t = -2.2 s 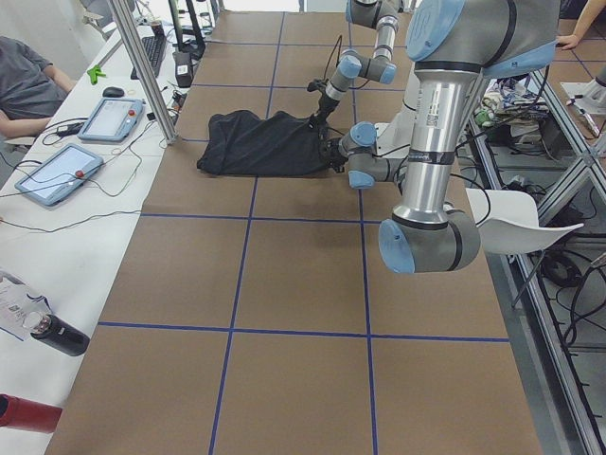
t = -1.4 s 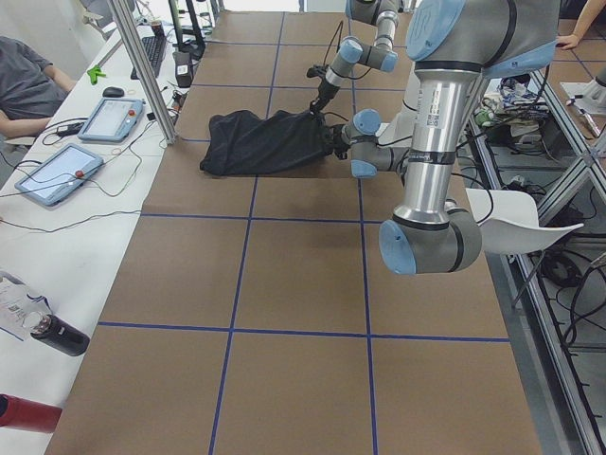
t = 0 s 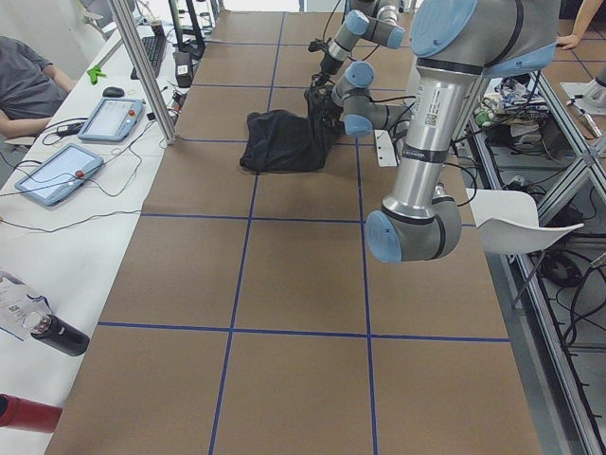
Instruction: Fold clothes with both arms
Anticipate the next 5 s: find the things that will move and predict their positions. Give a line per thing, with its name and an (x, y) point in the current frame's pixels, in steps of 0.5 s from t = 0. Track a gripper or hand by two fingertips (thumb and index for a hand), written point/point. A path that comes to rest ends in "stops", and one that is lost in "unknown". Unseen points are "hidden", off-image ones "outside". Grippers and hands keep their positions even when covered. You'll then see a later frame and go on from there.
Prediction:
black garment: (289, 137) (283, 141) (278, 144) (273, 145) (266, 144) stops
green-handled tool: (96, 73) (96, 73) (96, 73) (96, 73) (96, 73) (96, 73) (93, 73) (85, 74) (66, 61) (42, 44) (29, 43)
seated person's left hand (as seen in image): outside outside outside outside outside outside (74, 80)/(79, 85) (83, 74)/(89, 78) (69, 60)/(76, 64) (46, 44)/(53, 48) (31, 42)/(38, 45)
robot's left gripper: (322, 121)/(322, 120) (282, 124)/(282, 124) (253, 133)/(253, 133) (246, 148)/(246, 147) (245, 155)/(245, 155) (243, 156)/(244, 148) (243, 157)/(250, 140) stops
robot's right gripper: (311, 96)/(311, 96) (291, 97)/(292, 97) (273, 105)/(273, 105) (259, 111)/(259, 111) (254, 110)/(254, 110) (244, 109)/(247, 106) (249, 93)/(259, 85) (287, 117)/(293, 104) (303, 128)/(305, 112) (307, 131)/(307, 116) (306, 128)/(305, 118)

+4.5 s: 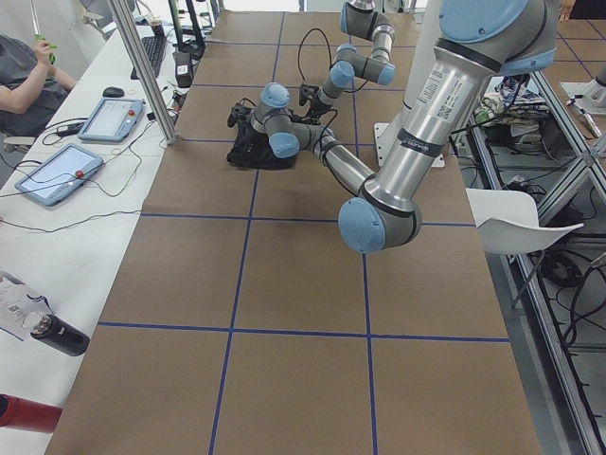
black garment: (264, 142) (264, 142) (263, 142) (260, 138) (256, 133) stops
green-handled tool: (43, 45) (30, 43) (16, 41) (17, 47) (27, 53) (41, 58) (56, 63) (71, 68) stops
seated person's left hand (as seen in image): (46, 45)/(54, 48) (32, 42)/(38, 45) (17, 39)/(23, 42) (20, 43)/(27, 45) (31, 49)/(39, 50) (45, 54)/(53, 55) (61, 58)/(70, 61) (77, 63)/(86, 67) stops
seated person's right hand (as seen in image): (44, 57)/(40, 51) outside outside outside outside outside outside (62, 22)/(60, 12) (63, 21)/(61, 11) stops
robot's left gripper: (243, 161)/(252, 144) (243, 162)/(252, 144) (243, 162)/(252, 144) (243, 161)/(252, 143) (244, 159)/(253, 142) (244, 159)/(253, 141) (244, 158)/(256, 142) (242, 177)/(259, 161) (233, 239)/(253, 219) (244, 283)/(261, 258) (267, 307)/(284, 279)
robot's right gripper: (307, 131)/(308, 116) (306, 128)/(305, 118) (299, 120)/(299, 120) (273, 103)/(273, 102) (250, 101)/(250, 101) (243, 105)/(245, 99) (239, 80)/(242, 67) (265, 38)/(265, 27) (293, 17)/(291, 7) (310, 10)/(308, 0) (314, 9)/outside

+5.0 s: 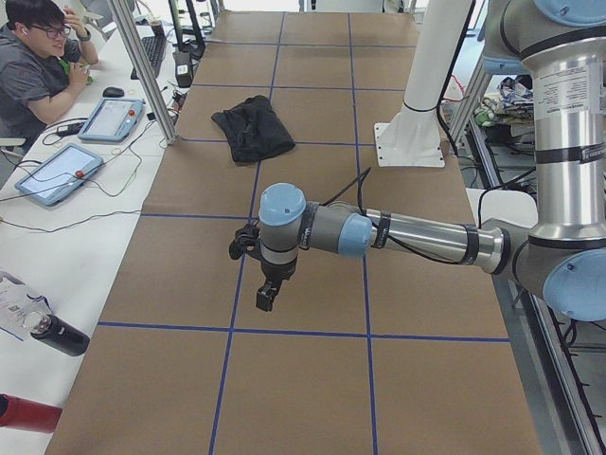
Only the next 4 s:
seated person's right hand (as seen in image): (66, 20)/(64, 9) (67, 19)/(63, 8) (67, 21)/(61, 10) (64, 28)/(58, 17) (61, 35)/(55, 25) stops
robot's left gripper: (268, 308)/(285, 280) (268, 308)/(285, 280) (269, 310)/(286, 282) (286, 330)/(300, 300) (292, 338)/(304, 306) stops

